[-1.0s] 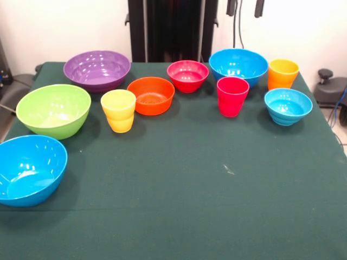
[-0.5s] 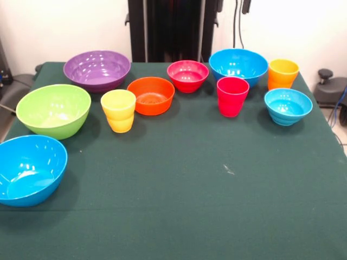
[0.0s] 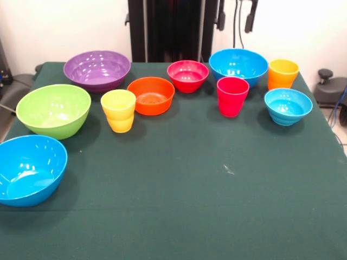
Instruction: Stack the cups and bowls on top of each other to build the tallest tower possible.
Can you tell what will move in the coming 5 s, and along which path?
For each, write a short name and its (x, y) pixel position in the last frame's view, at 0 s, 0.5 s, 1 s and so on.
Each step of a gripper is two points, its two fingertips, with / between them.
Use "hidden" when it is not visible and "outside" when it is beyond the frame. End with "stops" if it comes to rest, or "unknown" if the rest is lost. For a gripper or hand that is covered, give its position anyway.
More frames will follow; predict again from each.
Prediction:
gripper: (247, 31)/(227, 29) (248, 54)/(228, 51) (244, 65)/(224, 60) (242, 66)/(222, 62) (227, 72)/(207, 67) (215, 78)/(197, 73) (215, 82)/(197, 77) (210, 85)/(192, 79) (211, 85)/(192, 80) (210, 86)/(192, 82) (210, 88)/(191, 84)

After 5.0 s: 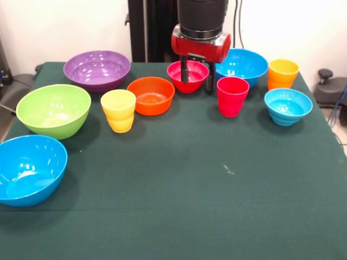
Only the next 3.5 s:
gripper: (209, 88)/(191, 83) (212, 90)/(193, 85) (215, 86)/(196, 81) (216, 81)/(197, 76) (211, 80)/(192, 75) (194, 85)/(175, 80) (188, 101)/(169, 96) (190, 104)/(172, 99)

